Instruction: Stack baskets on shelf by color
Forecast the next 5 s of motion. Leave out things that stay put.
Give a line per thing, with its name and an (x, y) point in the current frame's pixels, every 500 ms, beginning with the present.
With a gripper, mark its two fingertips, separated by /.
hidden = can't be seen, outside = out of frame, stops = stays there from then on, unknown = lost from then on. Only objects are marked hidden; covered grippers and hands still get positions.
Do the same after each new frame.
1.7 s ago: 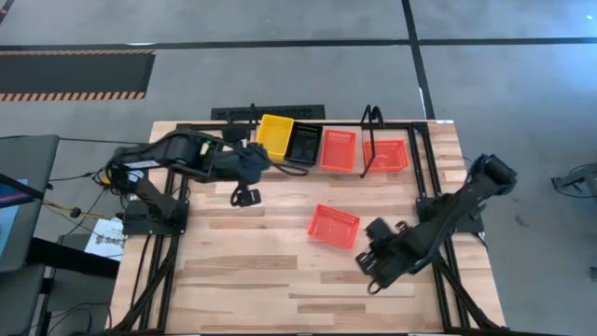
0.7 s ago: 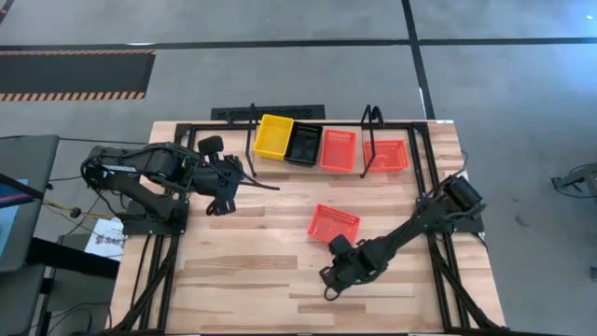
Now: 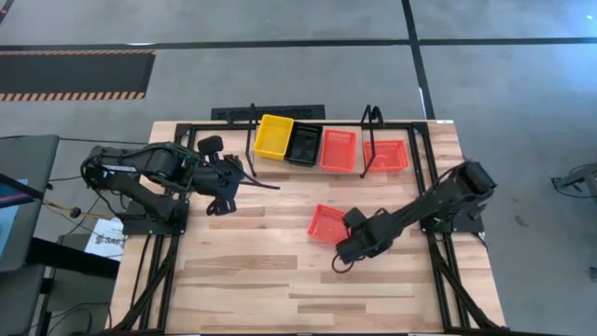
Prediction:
red-orange plastic basket: (334, 226) (334, 226) (334, 226) (329, 221) (327, 218) (327, 218) (327, 218) (330, 217) (332, 208) (333, 202) (333, 200)
robot's left gripper: (237, 174)/(237, 174) (239, 174)/(239, 174) (240, 174)/(240, 174) (242, 174)/(242, 174) (241, 175)/(241, 175) (243, 175)/(243, 176) (243, 176)/(243, 176) (245, 176)/(245, 176) (244, 176)/(244, 176) (244, 177)/(244, 177) (249, 163)/(249, 163)
robot's right gripper: (360, 230)/(360, 230) (337, 247)/(337, 247) (343, 265)/(343, 265) (350, 240)/(350, 240) (355, 233)/(355, 233) (336, 247)/(336, 247) (331, 259)/(331, 259) (338, 244)/(338, 244) (347, 226)/(347, 226) (353, 209)/(353, 209) (363, 197)/(363, 197)

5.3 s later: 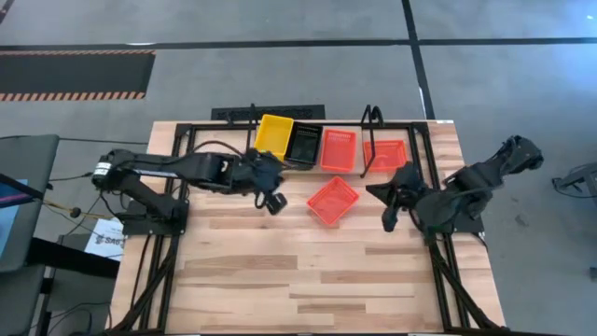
red-orange plastic basket: (333, 200) (333, 200) (333, 200) (331, 198) (329, 196) (326, 193) (332, 194) (345, 196) (350, 197) stops
robot's left gripper: (283, 178)/(283, 178) (306, 204)/(306, 204) (322, 201)/(324, 204) (319, 191)/(323, 198) (314, 196)/(318, 203) (312, 197)/(317, 204) (330, 191)/(335, 200) (321, 198)/(325, 207) (284, 195)/(286, 206) (249, 157)/(256, 169) (223, 145)/(231, 156)
robot's right gripper: (366, 188)/(366, 187) (366, 183)/(366, 183) (364, 187)/(365, 184) (406, 213)/(403, 208) (414, 214)/(411, 208) (415, 219)/(412, 213) (413, 220)/(410, 215) (389, 211)/(387, 207) (376, 205)/(377, 203) (385, 198)/(386, 198) (376, 198)/(381, 197)

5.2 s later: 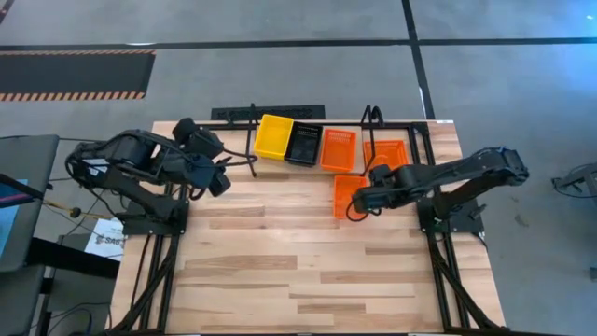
red-orange plastic basket: (350, 197) (350, 197) (350, 197) (336, 205) (318, 170) (334, 144) (341, 146) (332, 149) stops
robot's right gripper: (371, 198)/(380, 196) (363, 207)/(373, 205) (360, 202)/(368, 201) (360, 201)/(361, 201) (320, 180)/(320, 180) (359, 141)/(359, 141) (354, 141)/(354, 141) (342, 147)/(342, 147) (345, 148)/(345, 148) (340, 151)/(346, 150) (347, 141)/(354, 141)

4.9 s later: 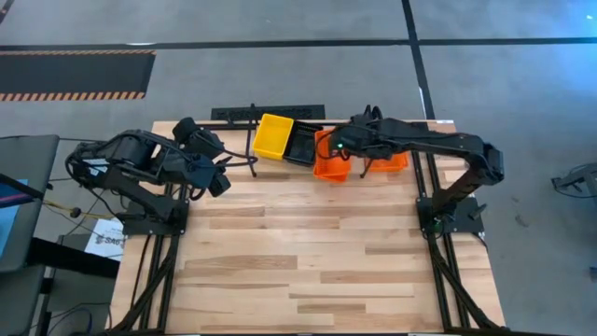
robot's right gripper: (347, 143)/(354, 142) (338, 147)/(345, 145) (335, 153)/(347, 150) (343, 152)/(344, 152) (347, 150)/(348, 150) (345, 149)/(352, 147) (344, 147)/(353, 144) (338, 133)/(338, 133) (324, 137)/(324, 137) (317, 156)/(317, 156) (339, 202)/(339, 202)

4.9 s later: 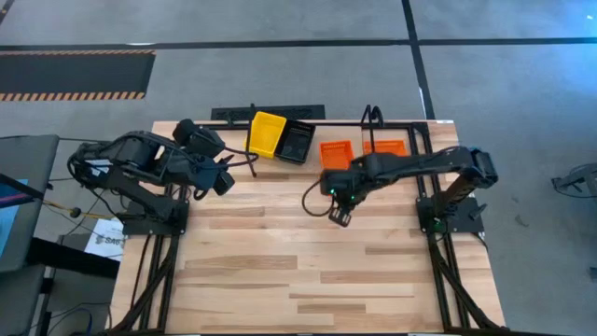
red-orange plastic basket: (337, 161) (337, 161) (339, 155) (340, 148) stops
red-orange plastic basket: (337, 162) (337, 162) (339, 156) (340, 149) stops
robot's right gripper: (340, 200)/(340, 200) (340, 199)/(340, 199) (335, 182)/(335, 181) (339, 172)/(339, 172) (308, 169)/(308, 169) (287, 150)/(287, 150) (301, 164)/(301, 164) (310, 149)/(310, 149) (304, 146)/(304, 146) stops

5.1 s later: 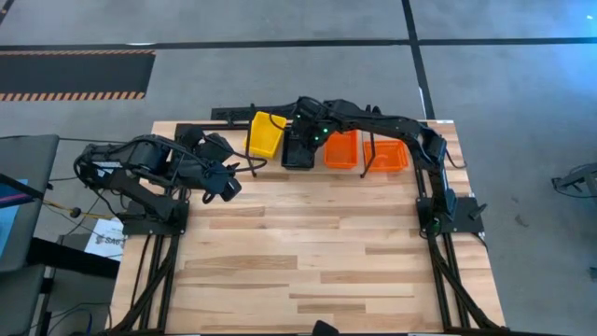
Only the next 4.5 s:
robot's left gripper: (230, 152)/(238, 163) (230, 153)/(238, 163) (230, 153)/(238, 163) (230, 153)/(238, 163) (230, 153)/(238, 164) (230, 153)/(238, 163) (230, 153)/(238, 163) (230, 150)/(238, 161) (272, 152)/(272, 153) (275, 142)/(275, 142)
robot's right gripper: (303, 147)/(303, 147) (298, 161)/(298, 161) (310, 152)/(310, 152) (299, 144)/(299, 144) (310, 133)/(310, 133) (317, 130)/(317, 130) (285, 139)/(285, 139) (277, 141)/(277, 141) (352, 132)/(352, 132) (359, 162)/(359, 161)

